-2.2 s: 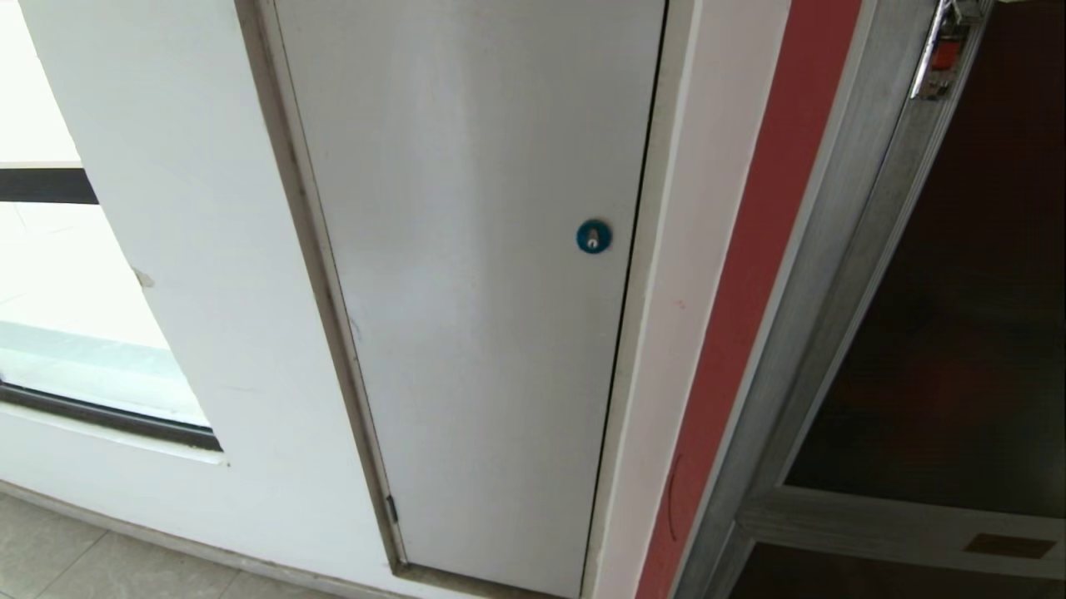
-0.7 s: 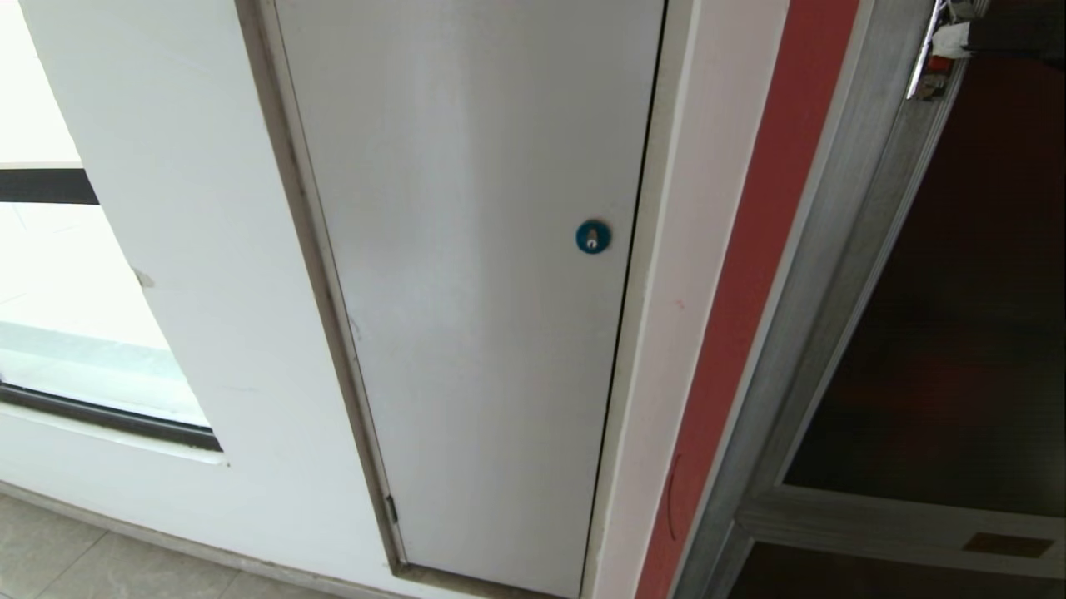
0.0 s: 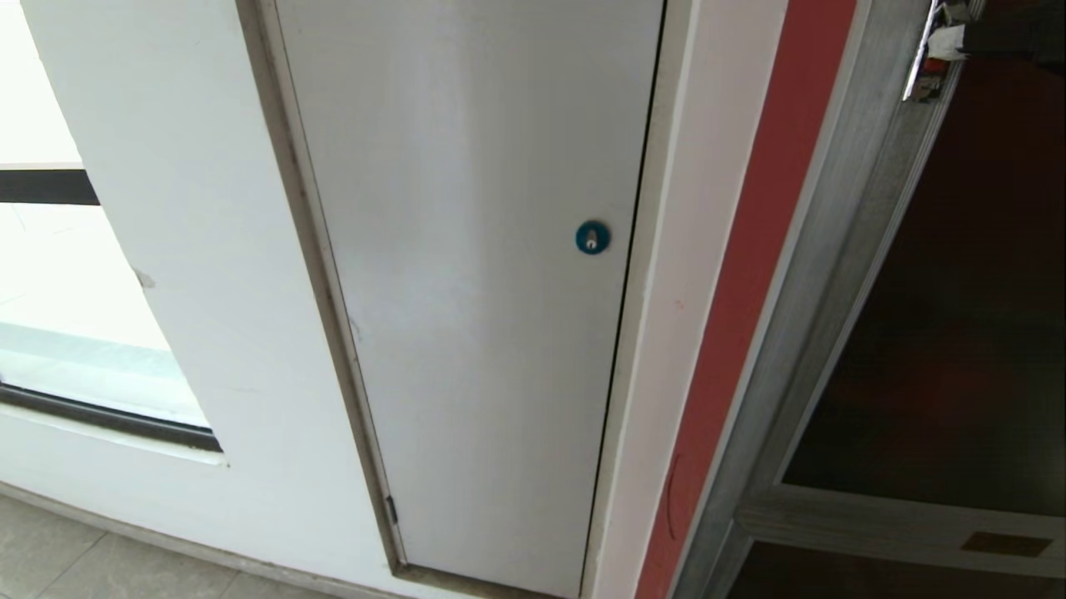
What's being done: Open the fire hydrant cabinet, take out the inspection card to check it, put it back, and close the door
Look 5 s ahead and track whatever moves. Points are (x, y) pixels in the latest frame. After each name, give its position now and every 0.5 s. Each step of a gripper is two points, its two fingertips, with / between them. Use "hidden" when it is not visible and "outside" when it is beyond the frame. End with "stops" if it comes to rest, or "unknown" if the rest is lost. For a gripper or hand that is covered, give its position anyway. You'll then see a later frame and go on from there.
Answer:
robot's right gripper: (947, 60)/(948, 60) (939, 71)/(941, 72) (979, 45)/(981, 46) (1025, 19)/(1027, 19) outside outside outside (986, 20)/(988, 21) (970, 41)/(972, 42) (956, 55)/(957, 55) (949, 59)/(951, 60)

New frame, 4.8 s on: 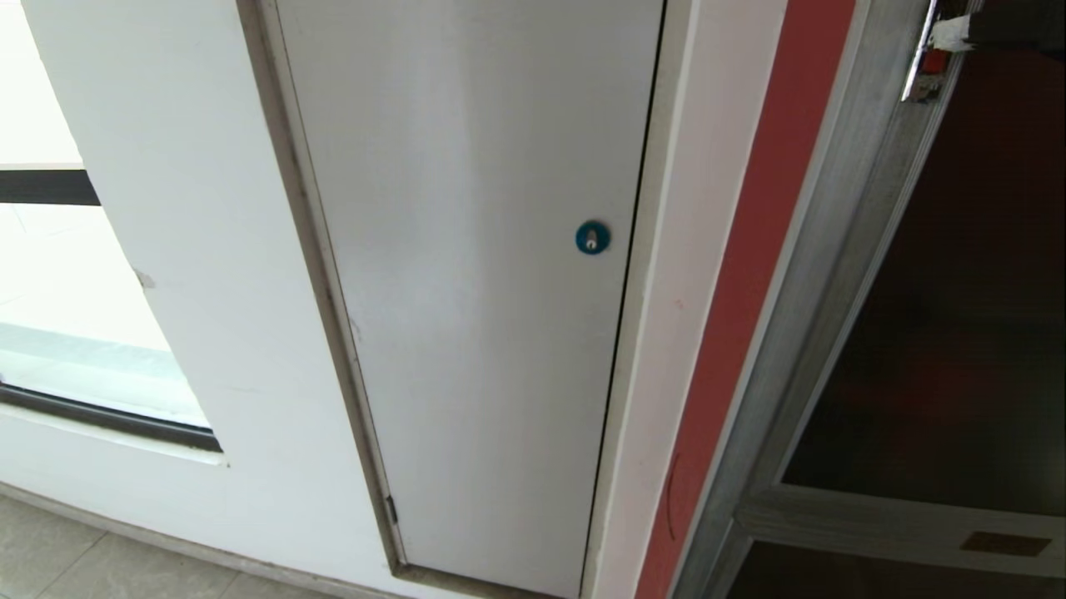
robot's right gripper: (952, 56)/(954, 57) (946, 61)/(948, 62) (975, 38)/(977, 38) outside outside outside outside outside outside outside outside

